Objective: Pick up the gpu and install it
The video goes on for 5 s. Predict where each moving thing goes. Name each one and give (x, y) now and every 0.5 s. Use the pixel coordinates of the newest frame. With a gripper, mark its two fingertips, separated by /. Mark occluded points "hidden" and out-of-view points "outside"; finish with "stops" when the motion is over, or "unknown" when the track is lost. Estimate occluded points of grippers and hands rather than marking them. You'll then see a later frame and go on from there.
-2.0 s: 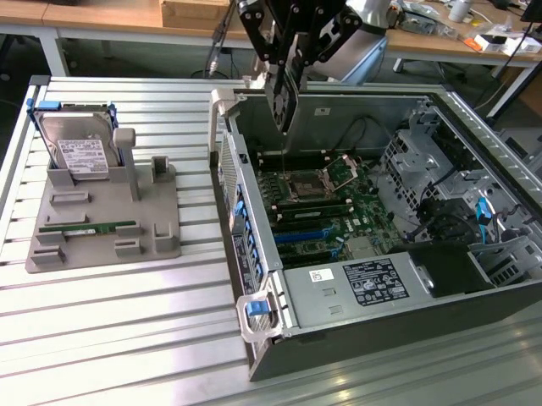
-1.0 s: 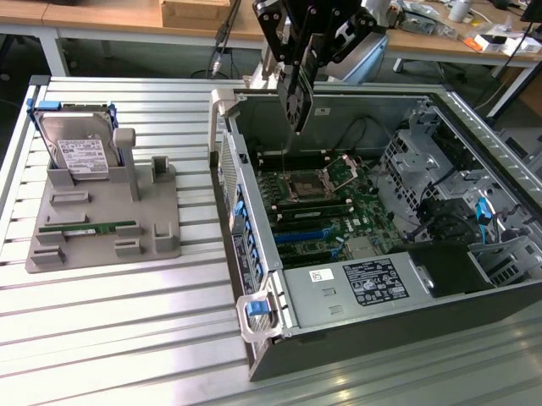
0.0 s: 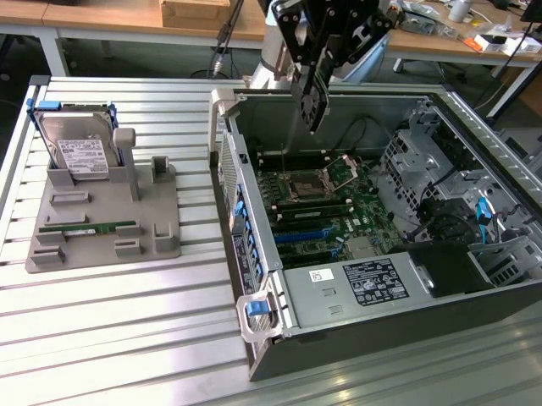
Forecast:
graphics card: (305, 83) (313, 83) (321, 83) (329, 83) (335, 83) (340, 83) (344, 83) (350, 83) (356, 84) (361, 88) (367, 97)
gripper: (285, 81)/(272, 81) (295, 80)/(283, 81) (303, 80)/(291, 81) (312, 80)/(300, 81) (318, 80)/(307, 81) (323, 80)/(312, 80) (329, 80)/(317, 80) (337, 80)/(326, 80) (342, 82)/(331, 83) (347, 88)/(335, 88) (354, 97)/(342, 98)

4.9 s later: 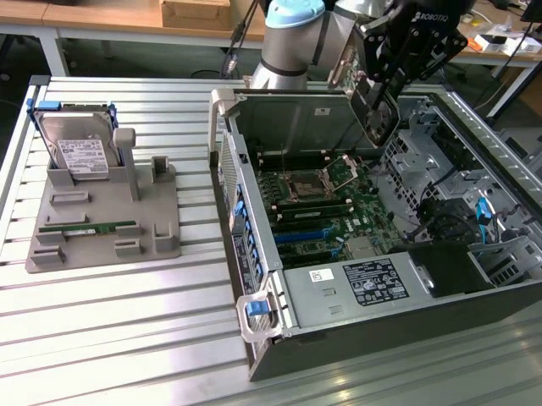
graphics card: (365, 95) (375, 107) (380, 116) (382, 120) (382, 120) (380, 121) (377, 121) (375, 122) (373, 122) stops
gripper: (352, 95)/(340, 95) (362, 109)/(350, 110) (371, 120)/(358, 121) (371, 120)/(359, 122) (371, 120)/(359, 122) (370, 120)/(358, 122) stops

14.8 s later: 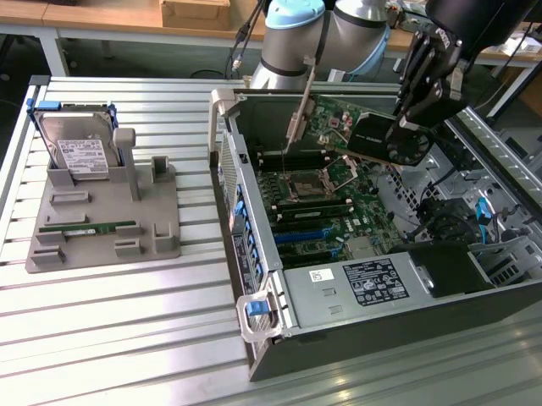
graphics card: (356, 130) (356, 131) (356, 132) (356, 132) (356, 133) (356, 135) (356, 136) (359, 137) (361, 139) (364, 140) (367, 141)
gripper: (357, 117)/(359, 127) (357, 117)/(359, 127) (357, 118)/(359, 127) (356, 118)/(359, 127) (356, 118)/(360, 127) (356, 118)/(360, 128) (355, 118)/(360, 128) (355, 118)/(361, 128) (354, 119)/(361, 128) (354, 119)/(361, 129) (364, 119)/(372, 129)

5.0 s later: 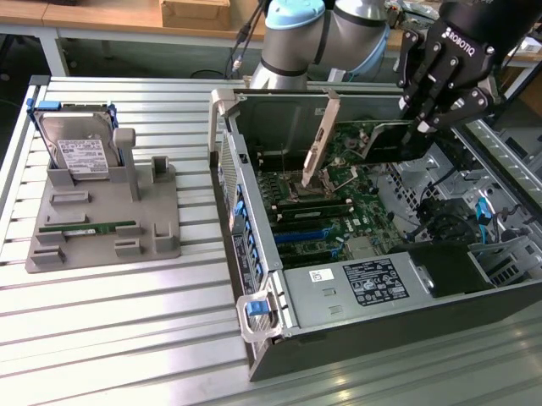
graphics card: (367, 141) (363, 145) (360, 148) (357, 151) (353, 156) (347, 165) (341, 171) (334, 180) (327, 188) (323, 192) (319, 195)
gripper: (364, 119)/(372, 129) (362, 112)/(369, 122) (359, 118)/(365, 128) (355, 128)/(361, 138) (351, 139)/(356, 149) (346, 146)/(351, 156) (341, 153)/(347, 163) (332, 166)/(337, 176) (327, 171)/(332, 180) (323, 175)/(327, 185) (319, 180)/(323, 190)

